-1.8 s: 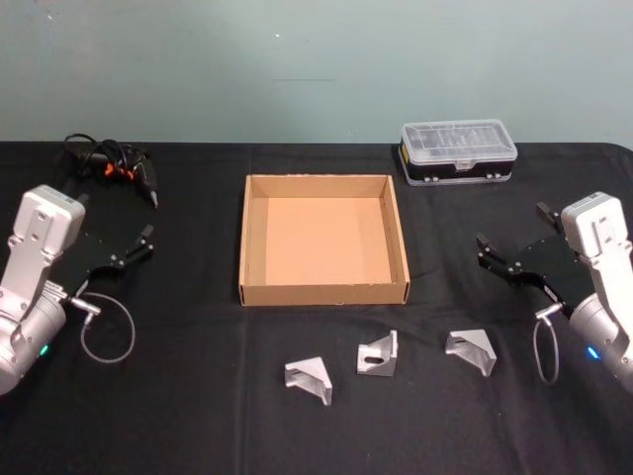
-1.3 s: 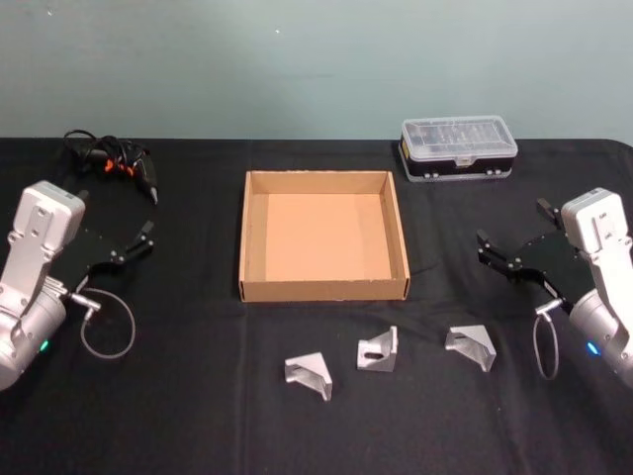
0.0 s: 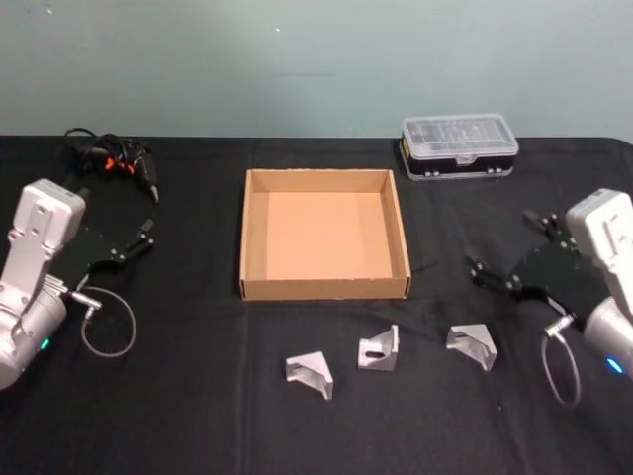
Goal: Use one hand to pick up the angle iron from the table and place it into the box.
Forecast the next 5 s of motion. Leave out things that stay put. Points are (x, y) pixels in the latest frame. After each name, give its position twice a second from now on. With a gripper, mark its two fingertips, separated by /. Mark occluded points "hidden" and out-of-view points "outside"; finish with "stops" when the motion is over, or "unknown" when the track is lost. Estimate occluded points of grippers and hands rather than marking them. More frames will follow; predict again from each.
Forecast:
silver angle bracket: (472, 349) (472, 349) (472, 349) (472, 349) (472, 349) (475, 345) (476, 338) (457, 304) (412, 253) (358, 224) (335, 213)
robot's right gripper: (473, 260)/(526, 221) (482, 342)/(526, 297) (471, 358)/(510, 312) (463, 357)/(502, 311) (468, 350)/(497, 316) (478, 339)/(489, 326) (481, 337)/(489, 328) (471, 311)/(479, 302) (413, 245)/(420, 236) (354, 217)/(362, 210) (339, 204)/(347, 198)

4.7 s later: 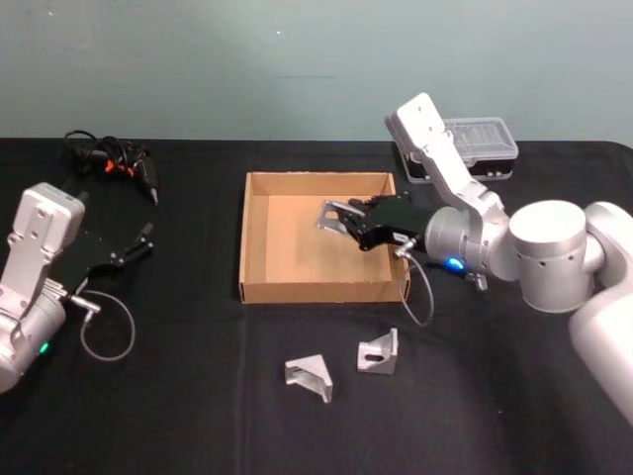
silver angle bracket: (340, 219) (331, 209) (327, 210) (321, 216) (318, 224) stops
robot's right gripper: (344, 213)/(352, 206) (335, 202)/(343, 196) (331, 204)/(339, 200) (327, 206)/(341, 197) (317, 212)/(351, 192) (318, 212)/(359, 185) (346, 228)/(387, 195) (400, 318)/(430, 269) (416, 374)/(437, 317) (400, 389)/(420, 331) (391, 391)/(411, 334)

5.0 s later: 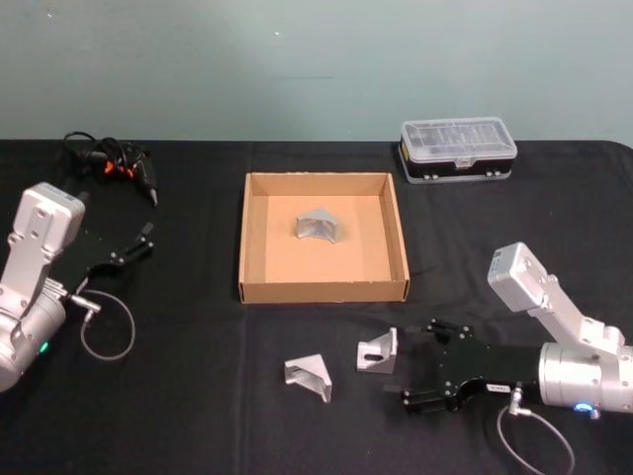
silver angle bracket: (379, 353) (379, 353) (379, 353) (378, 354) (376, 358) (375, 330) (374, 253) (373, 207) (367, 203) (367, 207) (368, 222)
robot's right gripper: (391, 391)/(411, 334) (382, 380)/(403, 324) (376, 378)/(398, 323) (379, 369)/(394, 331) (382, 362)/(392, 337) (382, 346)/(392, 320) (379, 252)/(394, 231) (373, 202)/(390, 187) (364, 202)/(382, 189) (362, 203)/(383, 187) (354, 210)/(392, 181)

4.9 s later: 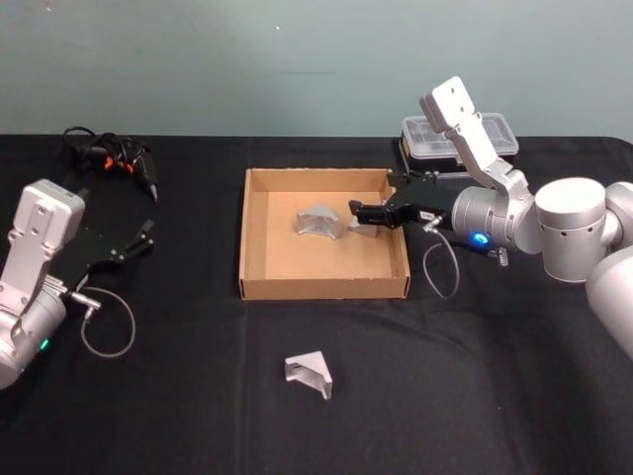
robot's right gripper: (355, 209)/(390, 182) (354, 210)/(392, 180) (351, 229)/(387, 193) (369, 300)/(402, 255) (353, 368)/(380, 314) (336, 404)/(362, 346) (322, 407)/(349, 349) (307, 405)/(335, 349) (301, 394)/(330, 339) (302, 392)/(328, 342) (309, 379)/(322, 354)

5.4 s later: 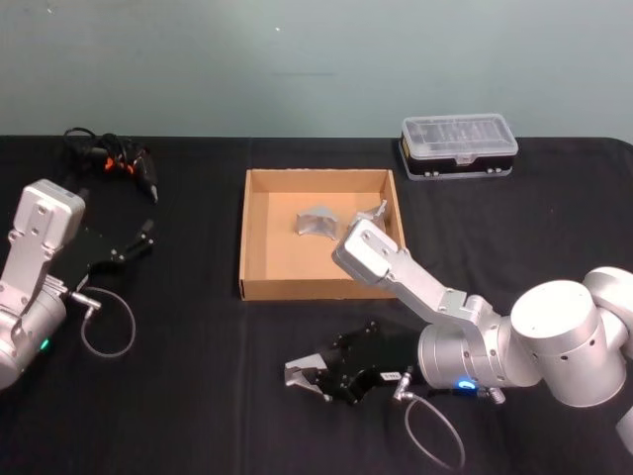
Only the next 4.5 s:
silver angle bracket: (309, 375) (308, 347) (308, 284) (301, 244) (291, 237) (291, 240) stops
robot's right gripper: (312, 375)/(321, 358) (313, 363)/(322, 346) (312, 281)/(323, 265) (305, 231)/(316, 218) (291, 235)/(302, 222) (293, 237)/(304, 224) (284, 246)/(310, 216) (312, 236)/(352, 196) (351, 233)/(400, 196) (354, 242)/(403, 206)

